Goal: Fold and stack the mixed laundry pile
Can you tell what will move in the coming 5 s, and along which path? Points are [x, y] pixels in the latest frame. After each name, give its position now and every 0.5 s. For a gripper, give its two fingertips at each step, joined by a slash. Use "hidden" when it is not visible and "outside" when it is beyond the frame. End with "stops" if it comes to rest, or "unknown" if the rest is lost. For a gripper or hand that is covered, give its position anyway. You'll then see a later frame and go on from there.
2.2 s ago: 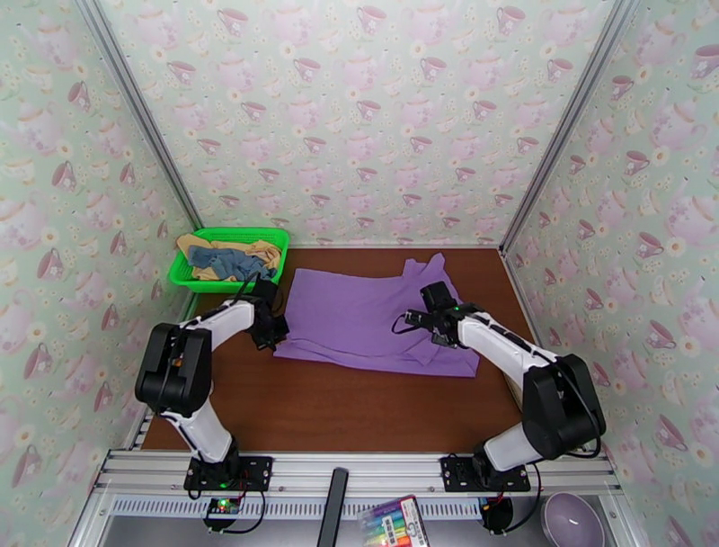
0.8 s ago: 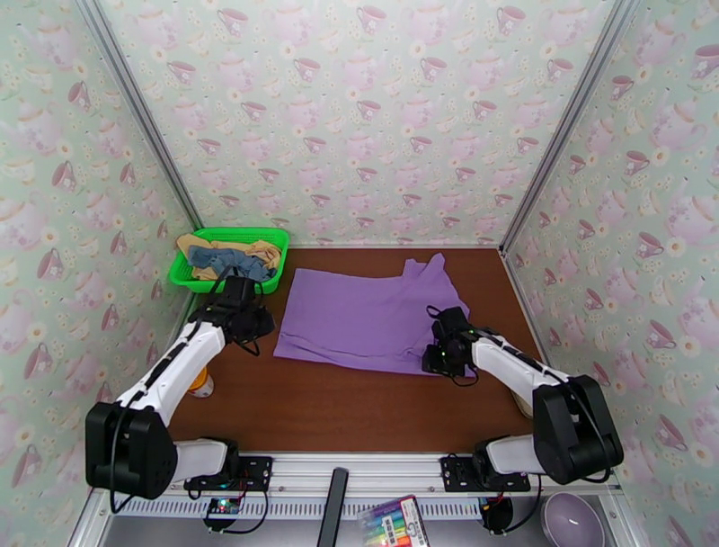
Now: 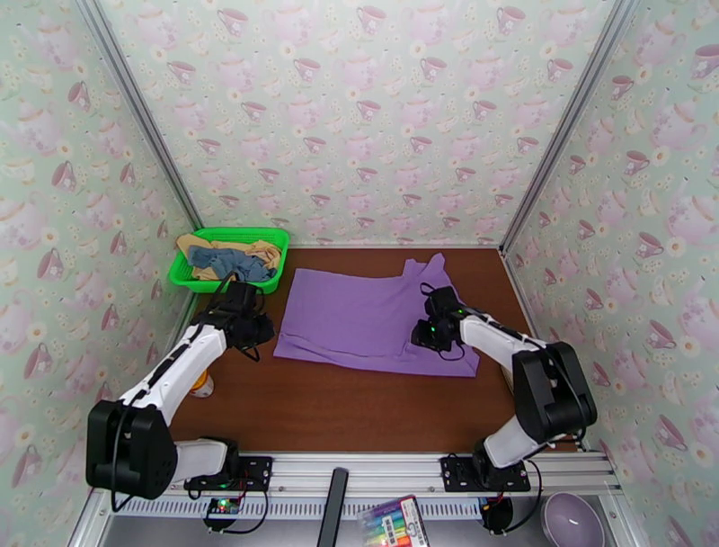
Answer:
purple T-shirt: [376, 321] [376, 321] [376, 321] [384, 320] [393, 320] stops
left gripper: [266, 340]/[273, 329] [268, 341]/[274, 330] [276, 350]/[284, 341] [273, 346]/[280, 334] [280, 330]/[286, 317] [308, 283]/[318, 275] [303, 286]/[313, 278] [303, 286]/[313, 279] [305, 291]/[312, 285] stops
right gripper: [417, 343]/[413, 337] [406, 317]/[401, 309] [443, 340]/[439, 333] [451, 338]/[448, 333] [461, 337]/[457, 331] [456, 325]/[453, 312] [449, 331]/[446, 317] [446, 323]/[443, 310] [443, 288]/[440, 276] [444, 267]/[440, 256] [447, 263]/[441, 253]

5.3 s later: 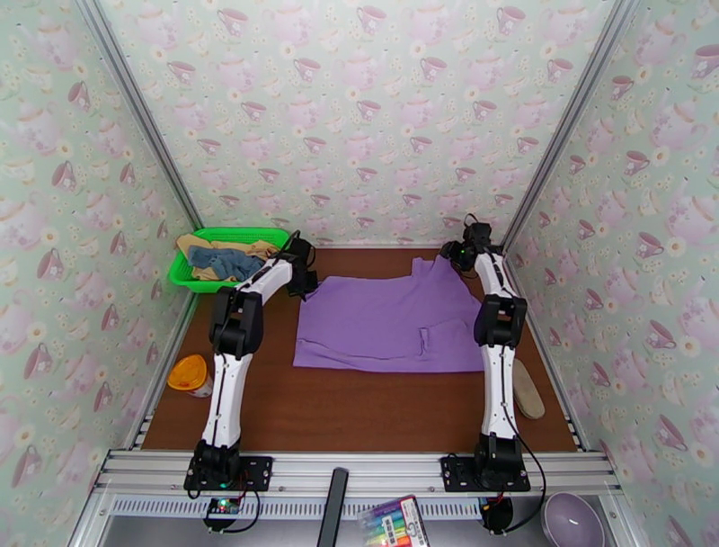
purple T-shirt: [393, 320] [393, 320] [394, 318] [394, 319] [394, 327] [394, 331] stops
left gripper: [308, 295]/[312, 290] [308, 295]/[312, 290] [304, 287]/[308, 283] [301, 288]/[305, 283] [299, 300]/[303, 296] [298, 305]/[303, 300] [301, 302]/[307, 296] [304, 300]/[312, 292] [305, 305]/[314, 297] [305, 323]/[313, 315] [304, 329]/[312, 321]
right gripper: [448, 261]/[442, 251] [446, 258]/[443, 253] [453, 249]/[450, 245] [457, 254]/[453, 250] [460, 278]/[457, 273] [462, 293]/[459, 289] [452, 298]/[449, 293] [442, 302]/[439, 297] [436, 309]/[433, 303] [436, 320]/[433, 313] [432, 338]/[429, 330]

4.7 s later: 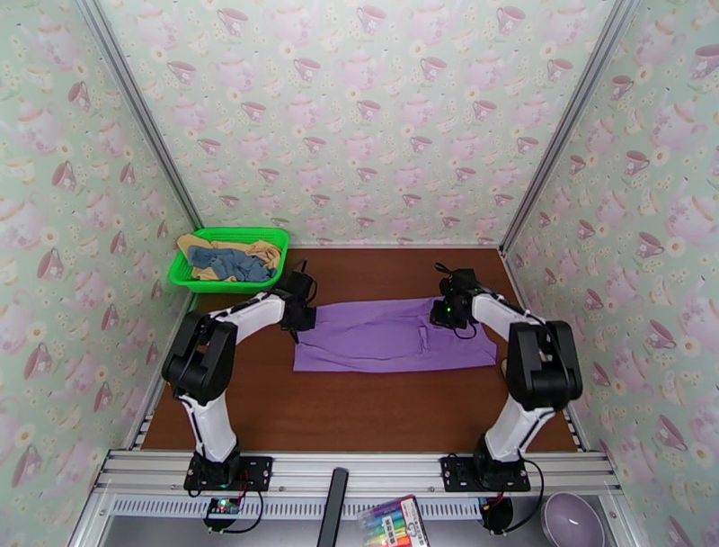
purple T-shirt: [394, 335] [394, 335] [394, 335] [393, 337] [393, 335] [392, 331] [392, 328] [391, 321] [391, 319] [387, 322] [380, 327]
left gripper: [304, 330]/[312, 322] [303, 329]/[311, 321] [302, 326]/[310, 319] [301, 327]/[309, 319] [297, 326]/[305, 316] [292, 323]/[300, 312] [288, 321]/[294, 307] [291, 335]/[298, 323] [298, 336]/[305, 327] [296, 336]/[302, 330] [286, 341]/[291, 335]
right gripper: [436, 324]/[433, 317] [430, 348]/[427, 339] [437, 309]/[434, 302] [435, 341]/[432, 334] [441, 340]/[437, 334] [448, 330]/[444, 324] [455, 321]/[452, 315] [441, 312]/[436, 302] [373, 355]/[366, 342] [323, 390]/[315, 377] [306, 397]/[300, 388]

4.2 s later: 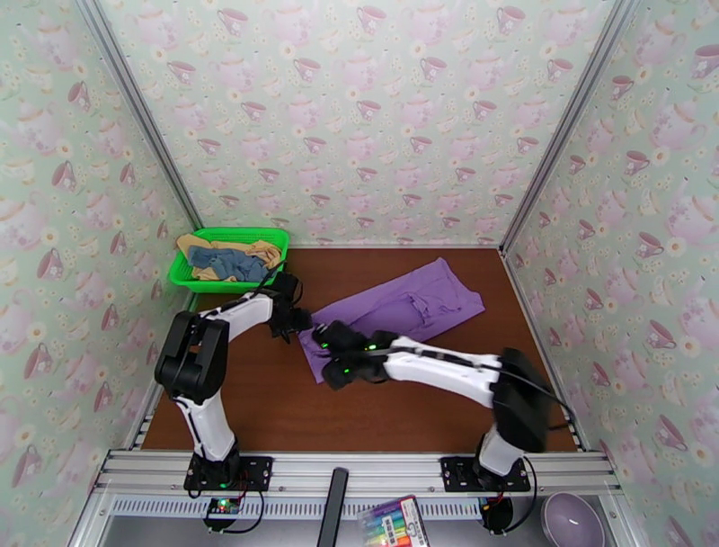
purple T-shirt: [391, 319] [384, 324] [377, 329] [374, 332] [384, 326] [389, 324] [390, 323] [390, 323] [392, 323] [386, 341] [383, 351]
left gripper: [302, 333]/[308, 326] [292, 338]/[297, 332] [282, 343]/[287, 338] [280, 339]/[285, 335] [312, 304]/[317, 300] [357, 298]/[362, 294] [365, 298]/[371, 292] [358, 301]/[365, 293] [336, 321]/[342, 315] [341, 305]/[347, 299] [338, 310]/[344, 305]
right gripper: [333, 386]/[324, 371] [316, 393]/[309, 381] [300, 400]/[294, 392] [296, 400]/[292, 395] [344, 377]/[341, 371] [391, 364]/[388, 359] [402, 358]/[397, 350] [399, 356]/[394, 346] [381, 357]/[377, 351] [363, 347]/[359, 338] [362, 335]/[359, 326]

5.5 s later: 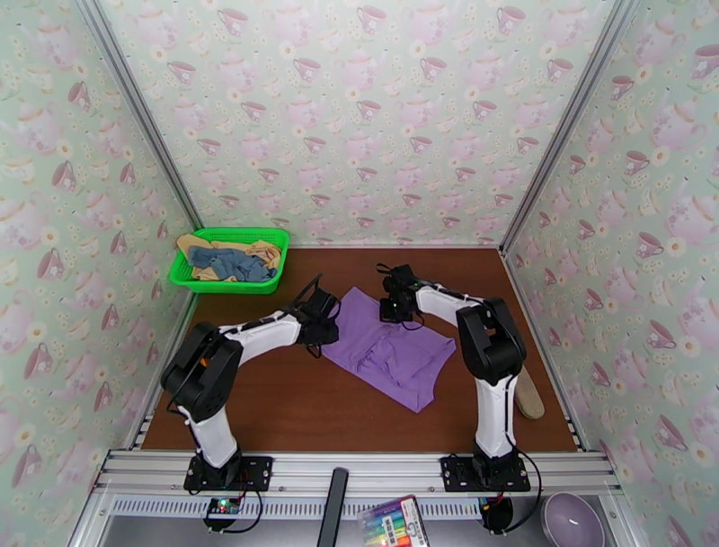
purple T-shirt: [385, 349] [373, 348] [360, 348] [353, 348] [353, 348] [353, 348] [353, 343] [354, 323] [354, 315] [355, 311] [355, 307]
left gripper: [324, 344]/[330, 341] [324, 322]/[332, 316] [324, 299]/[334, 292] [319, 310]/[328, 296] [312, 367]/[316, 344] [315, 400]/[318, 383] [318, 390]/[321, 384] [318, 346]/[320, 341] [321, 321]/[325, 315] [326, 302]/[330, 295] [330, 284]/[336, 276]
right gripper: [386, 320]/[383, 314] [389, 319]/[384, 309] [392, 318]/[385, 304] [396, 345]/[389, 317] [398, 402]/[394, 355] [390, 407]/[385, 384] [389, 395]/[386, 387] [393, 350]/[392, 345] [394, 328]/[392, 321] [394, 313]/[390, 304] [394, 298]/[389, 287]

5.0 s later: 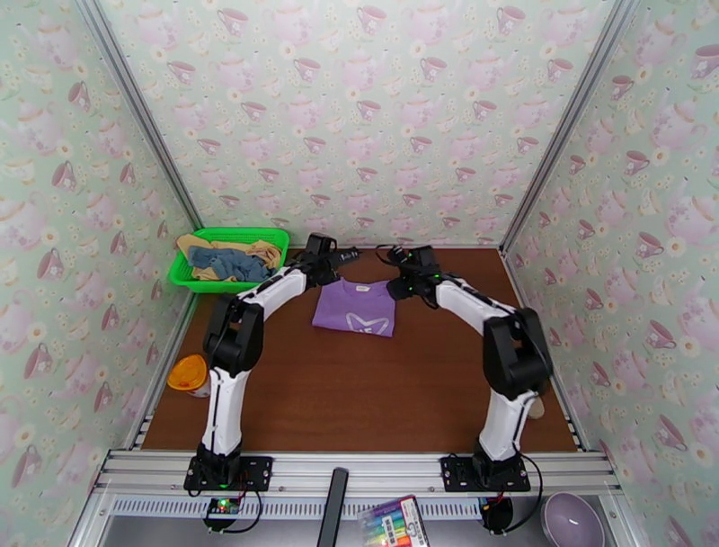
purple T-shirt: [355, 307] [355, 307] [355, 306] [349, 285] [353, 264] stops
blue garment: [230, 263] [230, 263] [230, 263] [230, 263] [230, 263] [230, 263] [230, 263] [231, 264] [235, 258] [240, 241] [268, 266]
left gripper: [330, 284]/[336, 276] [319, 308]/[326, 298] [308, 332]/[315, 320] [294, 340]/[302, 328] [280, 335]/[288, 323] [246, 281]/[258, 270] [237, 265]/[253, 257] [243, 268]/[256, 262] [238, 240]/[243, 237] [226, 207]/[230, 202] [253, 213]/[257, 207]
right gripper: [394, 298]/[389, 287] [373, 315]/[368, 305] [351, 332]/[348, 324] [347, 307]/[344, 301] [347, 284]/[344, 277] [356, 296]/[353, 288] [364, 318]/[362, 307] [362, 347]/[360, 334] [358, 347]/[356, 333] [363, 345]/[360, 330] [372, 341]/[369, 329]

